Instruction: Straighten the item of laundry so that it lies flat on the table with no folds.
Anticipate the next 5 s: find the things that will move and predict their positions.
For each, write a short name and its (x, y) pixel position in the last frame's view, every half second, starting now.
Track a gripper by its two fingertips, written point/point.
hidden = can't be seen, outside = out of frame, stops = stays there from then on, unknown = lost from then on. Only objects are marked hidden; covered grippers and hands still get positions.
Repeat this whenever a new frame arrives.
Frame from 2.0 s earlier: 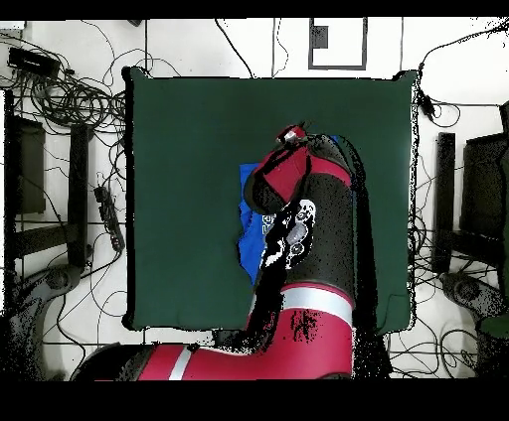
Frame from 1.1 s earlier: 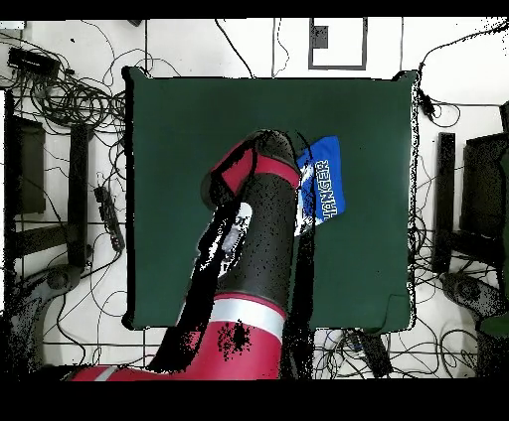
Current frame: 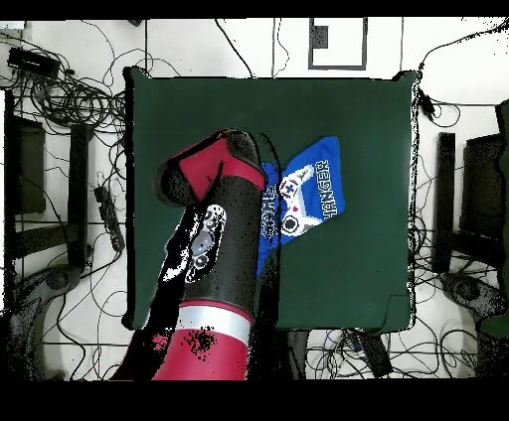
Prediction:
gripper: (249, 134)/(256, 150) (233, 143)/(241, 158) (242, 150)/(249, 165) (255, 174)/(261, 187) (255, 174)/(261, 187) (255, 174)/(261, 188) (257, 169)/(262, 184) (258, 155)/(263, 171) (259, 149)/(264, 165) (261, 155)/(266, 170) (262, 166)/(266, 180)

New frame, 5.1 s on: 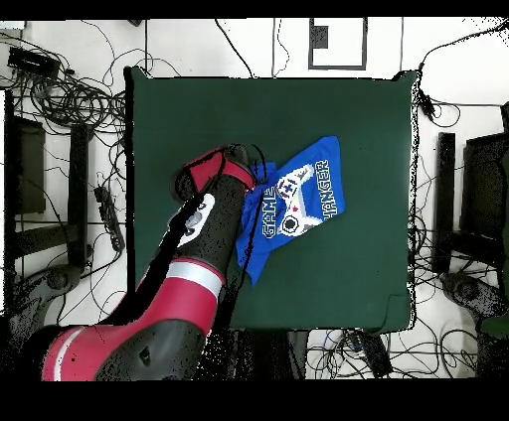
blue printed T-shirt: (287, 203) (287, 203) (287, 203) (287, 203) (287, 203) (287, 203) (287, 203) (287, 203) (287, 203) (287, 203) (280, 195)
gripper: (261, 163)/(266, 177) (261, 161)/(266, 175) (262, 160)/(267, 174) (259, 155)/(264, 170) (256, 148)/(261, 163) (252, 148)/(257, 163) (251, 155)/(256, 169) (249, 160)/(254, 174) (253, 171)/(253, 171) (253, 171)/(253, 171) (241, 154)/(241, 154)

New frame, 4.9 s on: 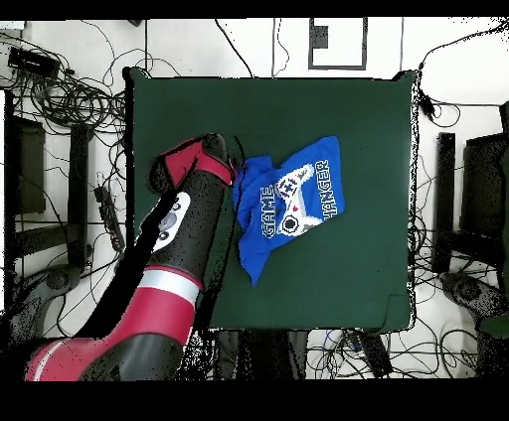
blue printed T-shirt: (285, 201) (259, 171) (242, 147) (236, 140) stops
gripper: (247, 163)/(247, 163) (215, 122)/(215, 122) (180, 82)/(180, 82) (211, 115)/(216, 127) (209, 128)/(215, 143) (199, 111)/(206, 128) (207, 125)/(213, 143) (213, 140)/(220, 157) (225, 157)/(232, 172) (230, 171)/(237, 184) (224, 155)/(231, 169)

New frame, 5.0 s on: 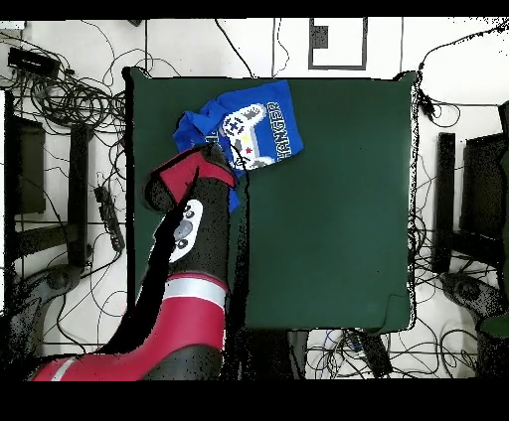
gripper: (224, 155)/(231, 168) (215, 133)/(223, 148) (210, 117)/(218, 133) (209, 114)/(218, 130) (209, 114)/(218, 130) (206, 106)/(215, 122) (204, 103)/(212, 119) (205, 113)/(213, 128) (207, 125)/(215, 139) (183, 107)/(191, 121) (153, 62)/(160, 80)

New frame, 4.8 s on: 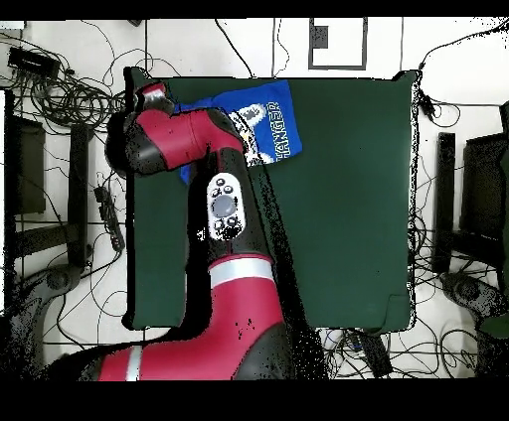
gripper: (166, 87)/(173, 103) (142, 44)/(150, 64) (118, 61)/(129, 80) (144, 85)/(154, 105) (166, 93)/(175, 112) (187, 111)/(195, 130) (200, 114)/(207, 133) (196, 116)/(204, 133) (203, 142)/(210, 157) (199, 145)/(208, 157) (194, 133)/(203, 146)

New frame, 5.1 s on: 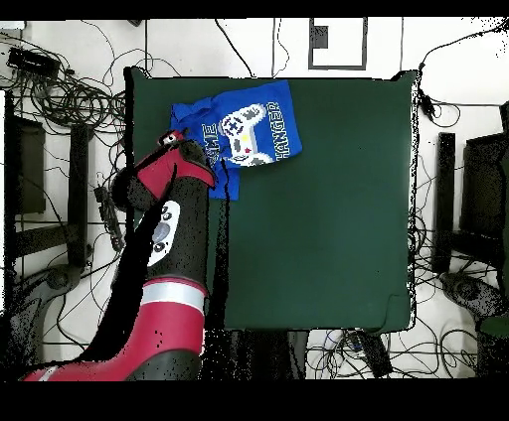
gripper: (192, 131)/(202, 144) (180, 108)/(191, 122) (167, 84)/(179, 99) (169, 82)/(181, 96) (169, 79)/(181, 94) (177, 81)/(189, 96) (180, 85)/(192, 100) (186, 94)/(198, 107) (194, 108)/(204, 121) (193, 115)/(203, 127) (178, 103)/(189, 114)

